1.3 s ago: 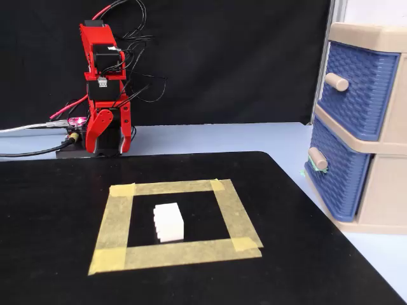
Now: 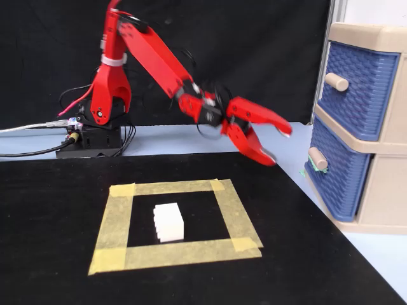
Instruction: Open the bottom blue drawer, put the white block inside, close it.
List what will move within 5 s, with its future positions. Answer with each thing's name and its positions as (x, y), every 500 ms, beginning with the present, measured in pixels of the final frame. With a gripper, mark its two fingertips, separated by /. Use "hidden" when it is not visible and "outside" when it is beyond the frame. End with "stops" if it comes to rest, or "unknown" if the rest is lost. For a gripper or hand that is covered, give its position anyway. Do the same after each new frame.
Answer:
white block: (169, 222) (169, 222) (169, 222) (169, 222) (169, 222) (169, 222) (169, 222) (170, 222) (162, 164) (263, 95) (277, 146)
blue drawer with green-marked handle: (374, 168) (374, 168) (374, 168) (320, 164) (309, 163) stops
red robot gripper: (275, 163)/(290, 135) (295, 166)/(306, 143) (315, 170)/(322, 151) (242, 170)/(253, 147) (171, 109)/(203, 97) (150, 154)/(189, 149) (153, 198)/(192, 194) (150, 224)/(190, 221) (142, 176)/(182, 172) (249, 108)/(279, 95) (264, 126)/(296, 114)

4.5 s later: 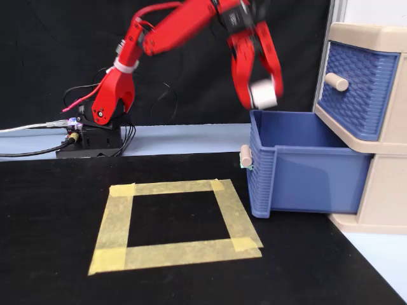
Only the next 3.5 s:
white block: (263, 95) (277, 146) hidden hidden hidden hidden hidden hidden
blue drawer with green-marked handle: (309, 163) (309, 163) (309, 163) (335, 165) (361, 167) (377, 168) stops
red robot gripper: (249, 108)/(279, 95) (264, 126)/(296, 114) (184, 130)/(220, 132) (191, 120)/(228, 118) (197, 111)/(236, 104) (154, 120)/(190, 114) (83, 145)/(115, 144) (85, 148)/(116, 148)

